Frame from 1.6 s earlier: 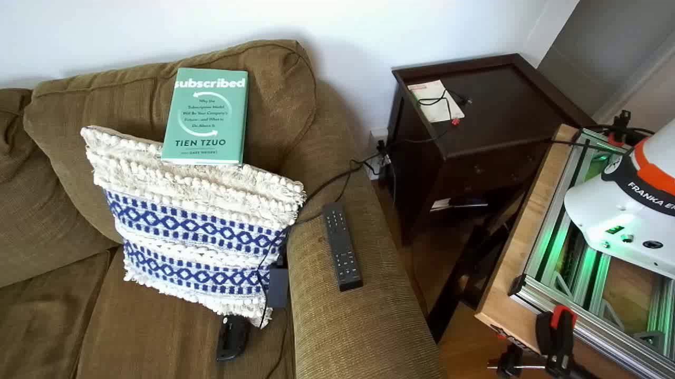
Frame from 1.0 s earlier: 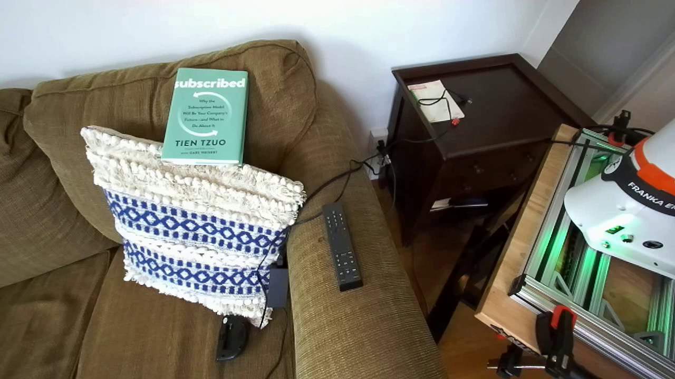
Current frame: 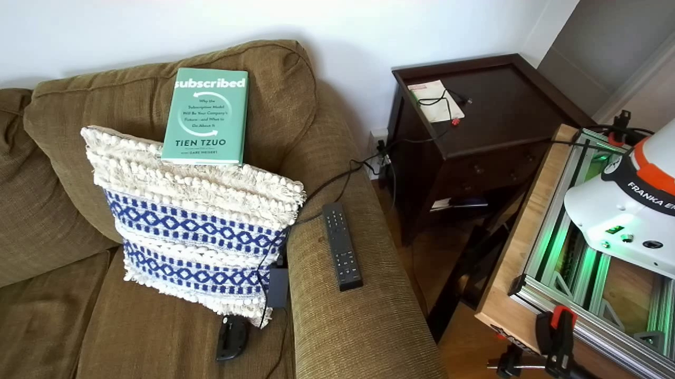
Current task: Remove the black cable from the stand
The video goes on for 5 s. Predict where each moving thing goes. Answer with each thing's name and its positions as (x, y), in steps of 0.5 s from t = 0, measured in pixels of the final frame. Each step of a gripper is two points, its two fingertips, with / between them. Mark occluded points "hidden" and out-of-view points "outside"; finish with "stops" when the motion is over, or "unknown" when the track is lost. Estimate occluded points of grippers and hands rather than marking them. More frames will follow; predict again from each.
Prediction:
gripper: outside outside/(510, 24) (493, 27)/(496, 50) (491, 36)/(494, 58) (483, 48)/(482, 70) (474, 62)/(471, 83) (473, 70)/(470, 90) (470, 81)/(466, 100) (468, 86)/(464, 104) (467, 91)/(464, 101) (467, 97)/(466, 102)

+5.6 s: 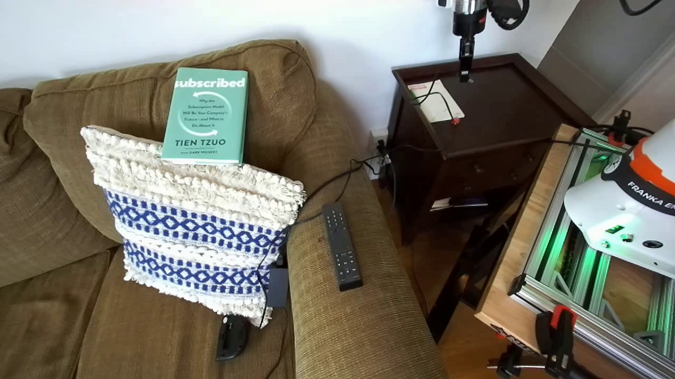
black cable: (433, 103) (424, 101) (413, 101) (404, 103) (395, 106) (388, 109) (382, 112) (379, 115) (380, 134) (381, 152) (382, 169)
gripper: (465, 77)/(465, 81) (451, 68)/(453, 71) (425, 68)/(429, 72) (414, 61)/(417, 66) (388, 70)/(390, 77) (374, 78)/(376, 86) (374, 80)/(376, 87) (373, 79)/(374, 87) (372, 82)/(374, 94) (378, 75)/(381, 99) (400, 69)/(401, 90)

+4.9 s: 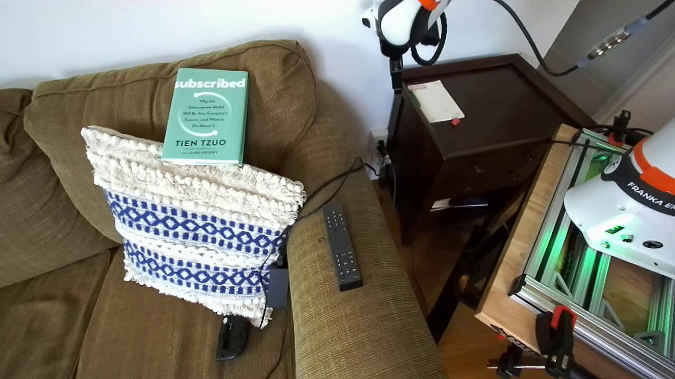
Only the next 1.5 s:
gripper: (397, 71)/(399, 92) (408, 53)/(401, 71) (437, 29)/(424, 45) (458, 14)/(446, 34)

